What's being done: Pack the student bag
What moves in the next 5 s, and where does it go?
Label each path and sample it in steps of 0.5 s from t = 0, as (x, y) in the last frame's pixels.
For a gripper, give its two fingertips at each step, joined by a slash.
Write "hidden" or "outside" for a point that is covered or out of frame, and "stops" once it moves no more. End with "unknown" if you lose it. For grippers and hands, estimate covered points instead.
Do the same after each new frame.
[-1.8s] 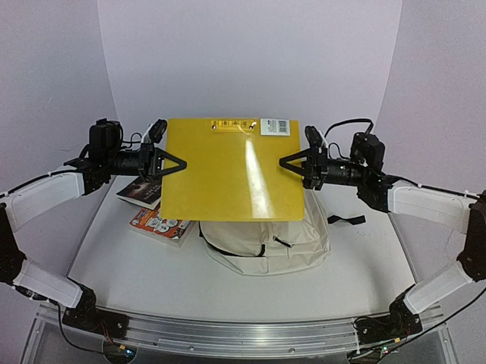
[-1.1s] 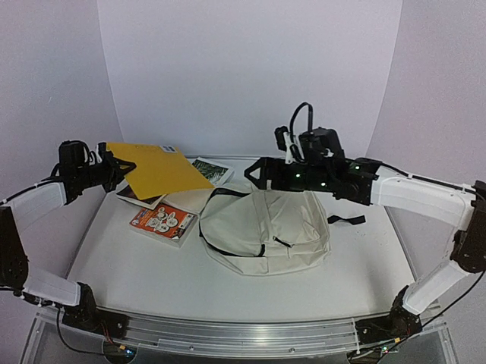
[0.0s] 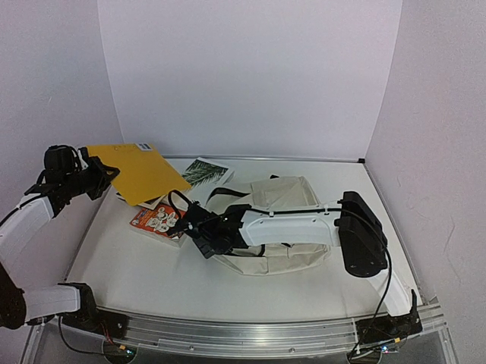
yellow folder: (139, 173) (148, 177) (194, 189) (199, 198) (207, 201) (214, 207) (213, 211) (213, 215) (216, 218) (222, 217) (233, 215)
cream backpack: (265, 226) (265, 224) (267, 220) (268, 219) (269, 218) (269, 218) (271, 217) stops
robot's left gripper: (118, 171)/(118, 170) (126, 174)/(126, 174) (156, 181)/(156, 180) (162, 197)/(162, 197) (171, 196)/(171, 195) (181, 203)/(181, 203) (182, 214)/(182, 213) (176, 212)/(176, 212) (180, 213)/(180, 213) (186, 214)/(186, 214) (197, 212)/(198, 211)
robot's right gripper: (207, 240)/(219, 232) (225, 209)/(225, 209) (256, 186)/(257, 186) (263, 181)/(263, 181) (264, 177)/(264, 177) (268, 175)/(268, 175) (277, 169)/(277, 169) (284, 166)/(285, 166) (286, 164)/(286, 164) (282, 166)/(282, 166) (269, 167)/(270, 167)

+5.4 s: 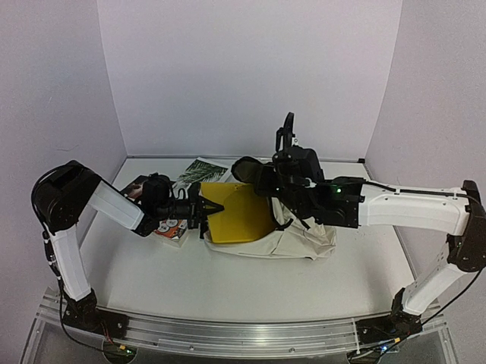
yellow folder: (251, 212) (269, 209) (274, 211) (275, 213) (275, 214) (275, 214) (278, 214) (274, 208) (268, 213) (265, 216) (264, 216)
cream backpack: (271, 216) (273, 216) (276, 218) (277, 218) (278, 218) (278, 218) (281, 218) (279, 208) (277, 212) (275, 215) (274, 217)
robot's left gripper: (223, 209)/(223, 208) (242, 207)/(242, 206) (252, 217)/(255, 212) (227, 206)/(240, 197) (205, 220)/(219, 215) (211, 223)/(225, 216) (221, 217)/(221, 217) (214, 195)/(215, 195) (211, 204)/(211, 204) (211, 209)/(211, 209) (209, 206)/(209, 205)
robot's right gripper: (263, 168)/(263, 168) (263, 169)/(264, 169) (270, 172)/(270, 172) (291, 166)/(292, 166) (292, 167)/(293, 167) (292, 167)/(292, 167) (296, 169)/(296, 169) (323, 157)/(323, 157) (313, 165)/(318, 167) (304, 203)/(312, 206) (286, 172)/(307, 169)

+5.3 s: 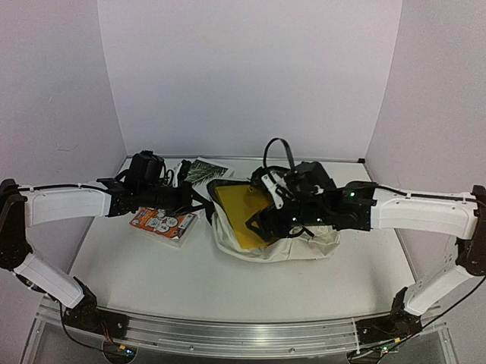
yellow folder: (263, 215) (260, 216) (258, 216) (256, 217) (256, 213) (250, 212) (252, 208) stops
cream backpack: (273, 218) (272, 219) (271, 221) (269, 221) (267, 219) (261, 218) stops
robot's left gripper: (208, 204)/(208, 204) (205, 207)/(205, 207) (203, 210)/(204, 210) (200, 207)/(200, 207) (198, 210)/(198, 210) (192, 224)/(192, 223) (184, 216)/(200, 208) (186, 223)/(207, 214) (189, 226)/(211, 219) (190, 228)/(215, 223) (204, 228)/(211, 227)
robot's right gripper: (248, 224)/(270, 208) (240, 251)/(259, 228) (243, 251)/(261, 228) (243, 257)/(262, 232) (241, 252)/(261, 228) (234, 236)/(249, 225) (238, 238)/(258, 225) (240, 239)/(258, 229) (239, 239)/(258, 229) (239, 239)/(258, 229) (244, 236)/(253, 232)

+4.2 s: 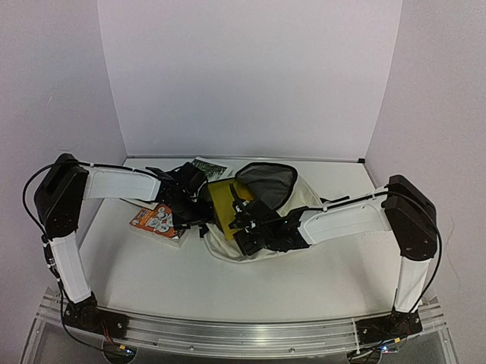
yellow folder: (252, 206) (252, 207) (252, 207) (251, 208) (251, 208) (251, 208) (247, 202) (240, 201) (232, 202) (227, 203) (228, 203)
cream backpack: (261, 213) (262, 214) (262, 215) (263, 215) (264, 215) (264, 215) (258, 210) (252, 209) (244, 209) stops
white book with palm leaf cover: (197, 184) (197, 184) (197, 184) (197, 184) (197, 184) (197, 184) (197, 184) (194, 182) (190, 181) stops
robot's left gripper: (190, 227)/(214, 222) (199, 227)/(210, 225) (210, 230)/(215, 229) (214, 234)/(214, 234) (214, 230)/(214, 230) (213, 231)/(214, 231) (213, 227)/(213, 227) (213, 228)/(213, 228) (199, 224)/(200, 224) (185, 226)/(195, 224) (183, 219)/(202, 214)
robot's right gripper: (239, 239)/(258, 229) (243, 237)/(254, 230) (248, 230)/(256, 227) (245, 233)/(260, 226) (252, 238)/(270, 223) (255, 243)/(273, 223) (248, 239)/(266, 223) (246, 228)/(265, 216) (239, 239)/(260, 225) (237, 248)/(257, 233) (223, 241)/(242, 227)

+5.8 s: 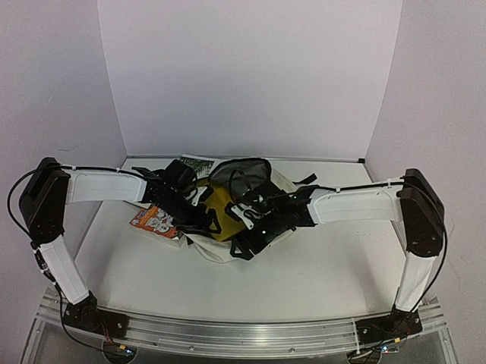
dark book titled Three Days to See: (144, 190) (144, 190) (144, 190) hidden (144, 190) (144, 190) (144, 190) (144, 190) (143, 186) (139, 174) (141, 163)
robot's left gripper: (201, 231)/(220, 232) (209, 241)/(220, 243) (220, 243)/(221, 243) (221, 241)/(227, 241) (177, 194)/(195, 186) (129, 204)/(140, 183) (131, 211)/(139, 191) (135, 207)/(142, 191) (139, 199)/(141, 192) (137, 189)/(138, 187) (129, 169)/(130, 167)
robot's right gripper: (233, 254)/(250, 240) (239, 249)/(256, 236) (243, 235)/(264, 224) (262, 199)/(288, 195) (273, 193)/(301, 192) (279, 187)/(308, 189) (282, 185)/(310, 188) (283, 184)/(312, 187) (285, 183)/(313, 186) (284, 183)/(313, 186) (268, 174)/(292, 177)

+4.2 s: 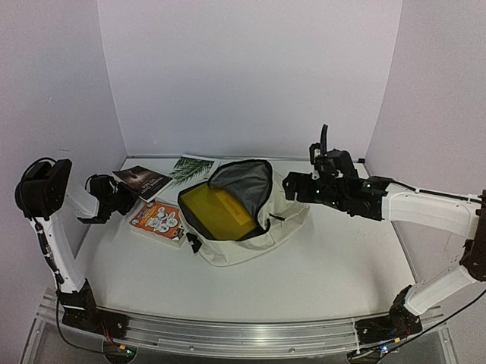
yellow folder: (229, 206) (229, 206) (229, 206) (231, 206) (238, 205) (241, 204) (244, 203) (249, 203) stops
cream backpack: (243, 212) (243, 212) (243, 212) (245, 211) (248, 208) (249, 208) (252, 207) (256, 206) stops
dark book titled Three Days to See: (143, 183) (136, 165) (154, 168) (188, 189) (202, 208) (211, 210) (221, 203) (233, 198) (240, 203) (244, 205) (249, 206)
robot's left gripper: (139, 193)/(139, 191) (131, 177)/(132, 176) (143, 177)/(144, 175) (177, 198)/(179, 196) (191, 215)/(192, 213) (198, 217)/(199, 215) (211, 208)/(213, 206) (226, 205)/(228, 203) (223, 218)/(233, 209) (217, 216)/(229, 208) (230, 216)/(238, 211)
robot's right gripper: (285, 183)/(313, 186) (277, 179)/(306, 182) (263, 174)/(279, 176) (267, 167)/(268, 167) (272, 152)/(272, 152) (271, 153)/(272, 153) (273, 155)/(273, 155) (270, 158)/(270, 158) stops

